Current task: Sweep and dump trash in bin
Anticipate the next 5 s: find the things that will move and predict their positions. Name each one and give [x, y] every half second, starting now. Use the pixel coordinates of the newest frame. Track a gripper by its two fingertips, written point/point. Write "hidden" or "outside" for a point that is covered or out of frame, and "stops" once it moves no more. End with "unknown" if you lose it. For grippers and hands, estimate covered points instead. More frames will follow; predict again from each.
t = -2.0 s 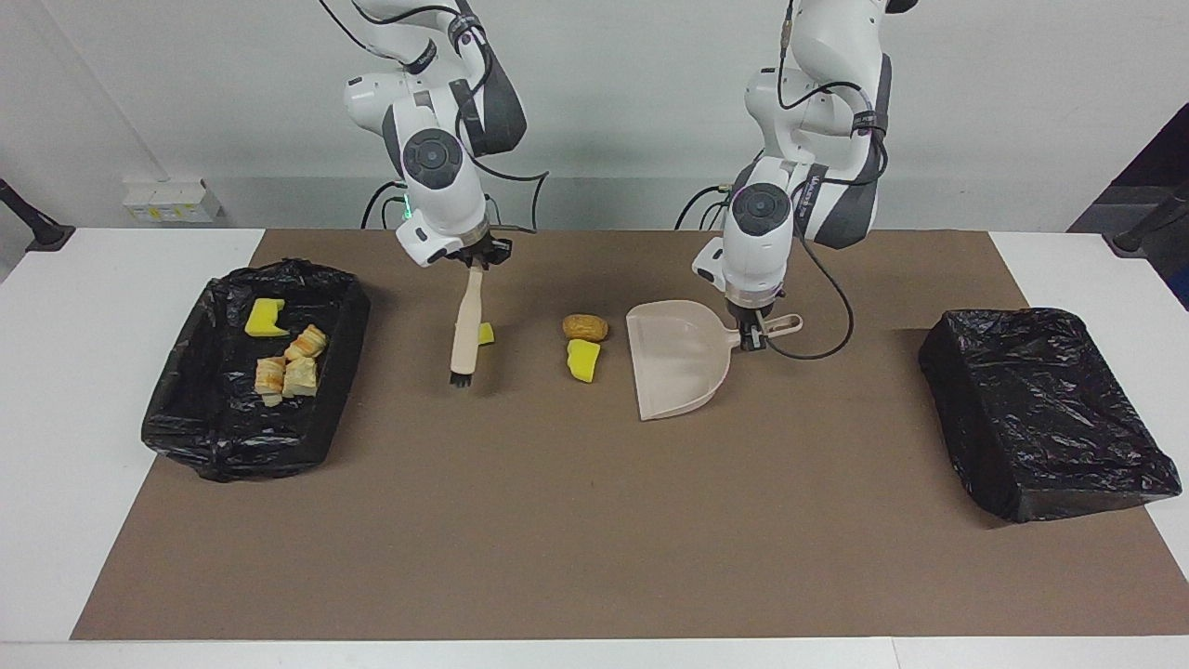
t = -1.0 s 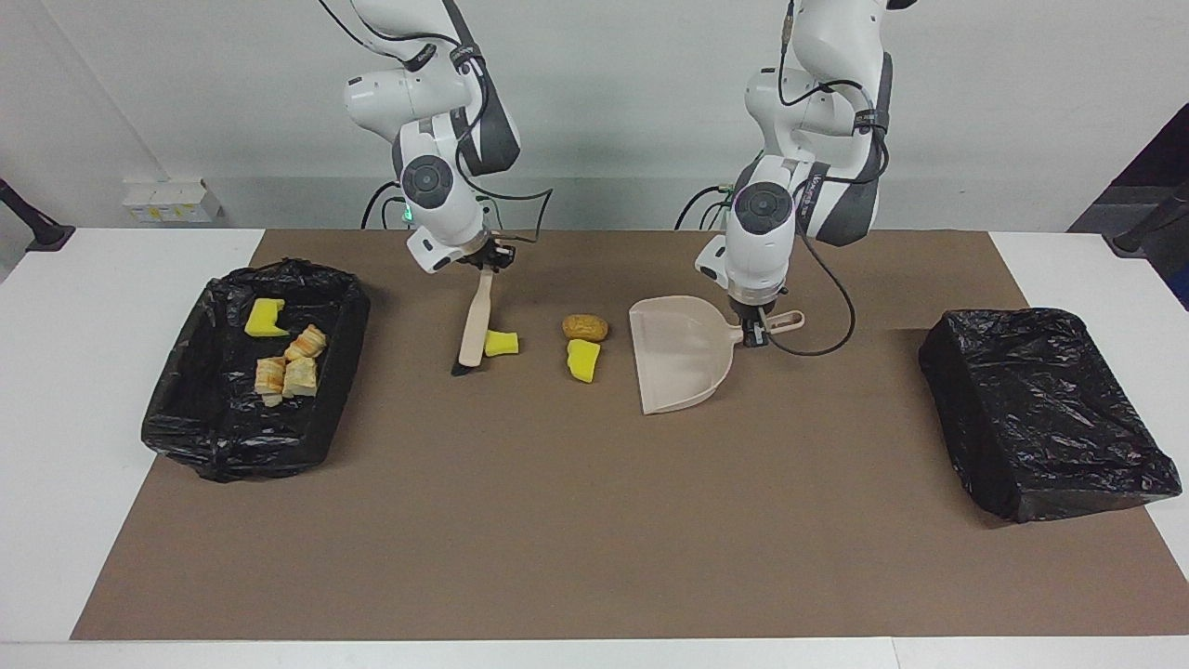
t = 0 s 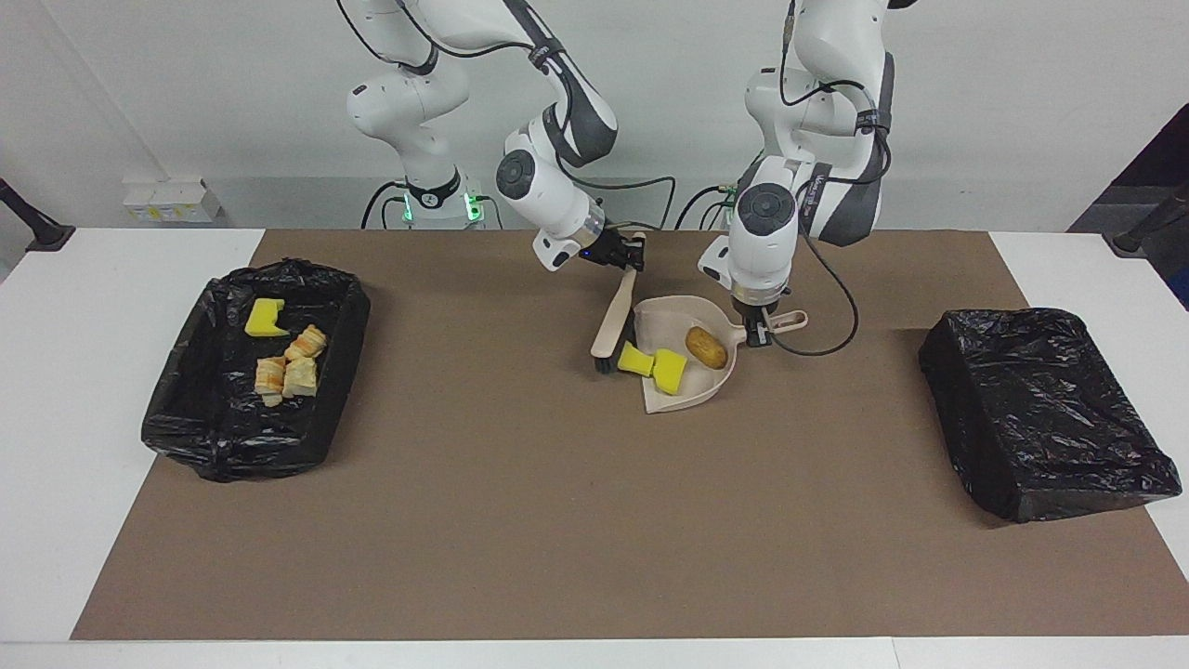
beige hand brush: [615, 314] [644, 310] [599, 319] [626, 329] [624, 320] [589, 295] [583, 281] [600, 277] stops
beige dustpan: [693, 349] [693, 349] [693, 349] [693, 349] [693, 349] [693, 349] [694, 349] [695, 349] [695, 349] [728, 348] [798, 340]
brown potato: [706, 346] [677, 335] [676, 334] [677, 334] [678, 334] [678, 334] [679, 334] [680, 334] [680, 334] [712, 332] [778, 322]
yellow sponge piece: [635, 361] [635, 362] [635, 361] [659, 362] [671, 362] [669, 362] [670, 362] [671, 362] [671, 362] [702, 361] [773, 351]
yellow sponge piece: [669, 370] [669, 372] [669, 372] [690, 374] [702, 375] [702, 375] [704, 375] [706, 375] [706, 375] [739, 375] [814, 367]
robot's left gripper: [748, 329]/[752, 344] [748, 329]/[752, 343] [749, 328]/[753, 342] [749, 328]/[753, 342] [749, 328]/[753, 343] [749, 328]/[753, 342] [749, 328]/[753, 343] [750, 329]/[754, 343] [751, 329]/[755, 343] [787, 331]/[792, 346] [874, 321]/[882, 336]
robot's right gripper: [627, 269]/[638, 268] [658, 259]/[669, 258] [583, 270]/[595, 267] [617, 290]/[630, 287] [626, 274]/[639, 271] [567, 239]/[580, 237] [578, 226]/[591, 225] [592, 234]/[604, 233] [592, 235]/[604, 234] [592, 238]/[604, 237] [593, 245]/[607, 244]

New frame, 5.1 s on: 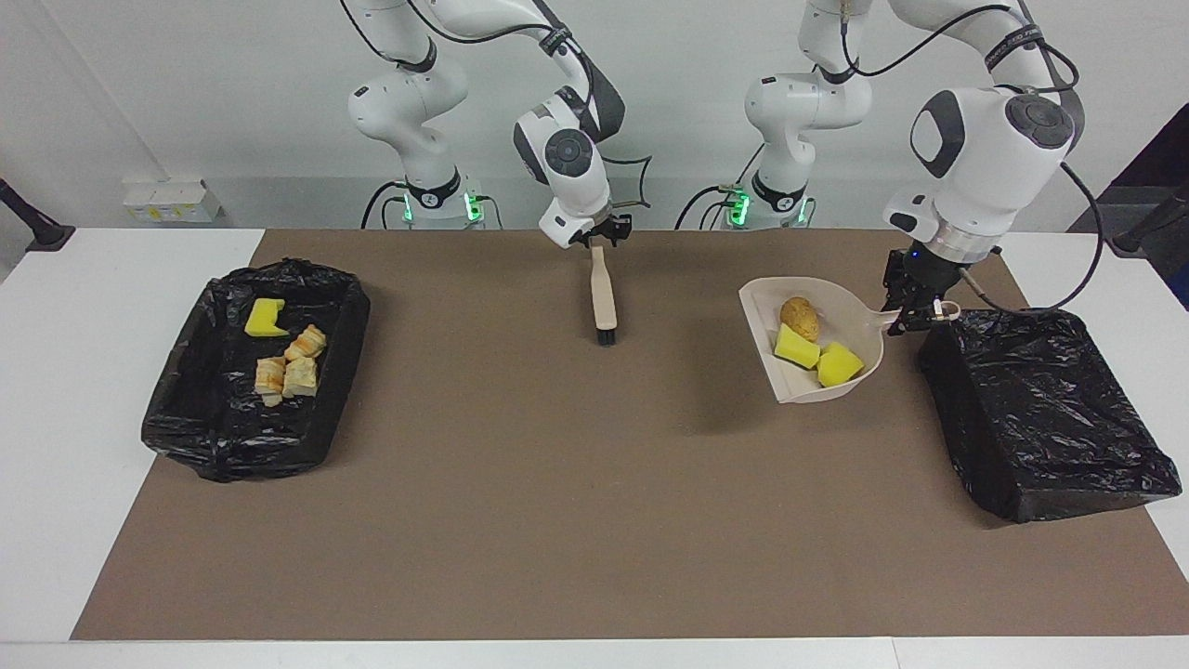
beige dustpan: [821, 336] [829, 335] [867, 331] [963, 336] [1076, 347] [1128, 357] [1144, 360] [1123, 347] [980, 353] [816, 389] [697, 414]
brown potato: [801, 318] [809, 316] [844, 312] [937, 317] [1050, 327] [1082, 334] [1044, 342] [979, 351] hidden [979, 351] [979, 351]
yellow sponge piece: [797, 347] [806, 344] [845, 341] [942, 348] [1059, 359] [1068, 384] [1019, 415] [1013, 427] stops
yellow sponge piece: [840, 364] [848, 363] [888, 359] [991, 363] [1115, 369] [1135, 377] [1083, 392] [1035, 407] stops
robot's left gripper: [887, 318]/[895, 333] [893, 313]/[901, 329] [920, 310]/[929, 325] [1040, 301]/[1054, 316] [1170, 294]/outside outside outside outside [1057, 307]/[1069, 324] [847, 343]/[860, 358] [711, 356]/[727, 365]
robot's right gripper: [589, 245]/[612, 244] [573, 260]/[617, 257] [525, 291]/[572, 291] [419, 274]/[474, 278] [279, 260]/[342, 266] [258, 230]/[323, 237] [255, 216]/[320, 222] [265, 217]/[330, 223] stops

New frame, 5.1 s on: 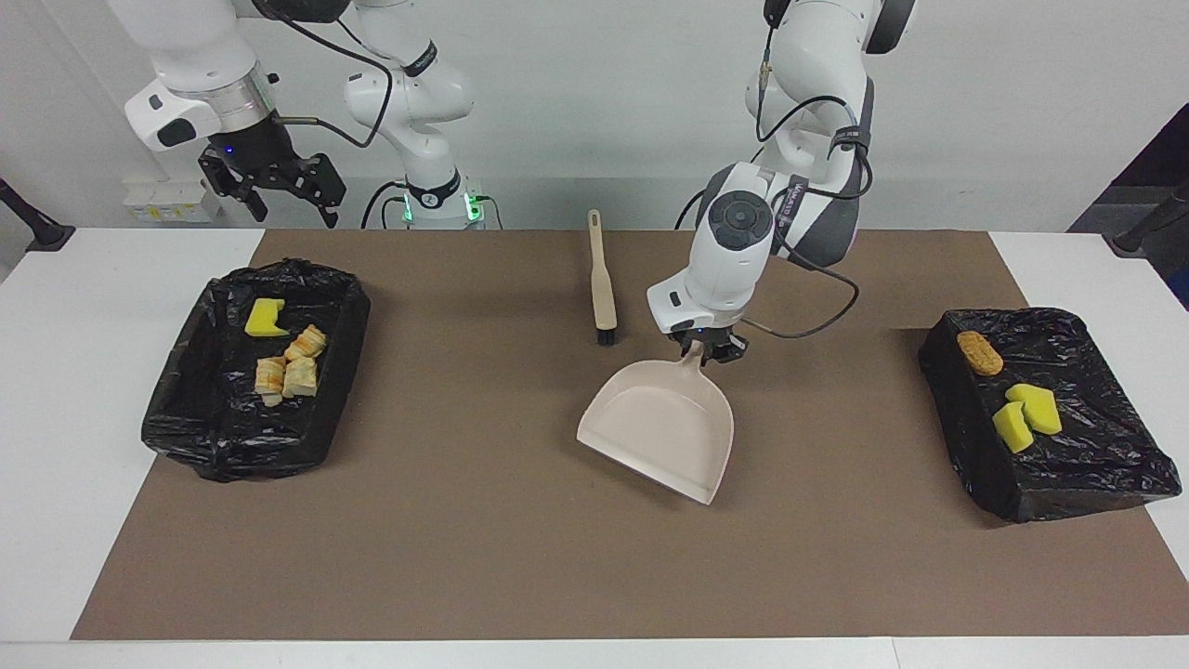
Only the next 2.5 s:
beige dustpan: [661, 422] [656, 440] [640, 447] stops
robot's left gripper: [687, 355]/[704, 363] [657, 373]/[674, 377] [632, 386]/[649, 387] [643, 374]/[692, 376] [805, 344]/[861, 353] [893, 285]/[957, 294]

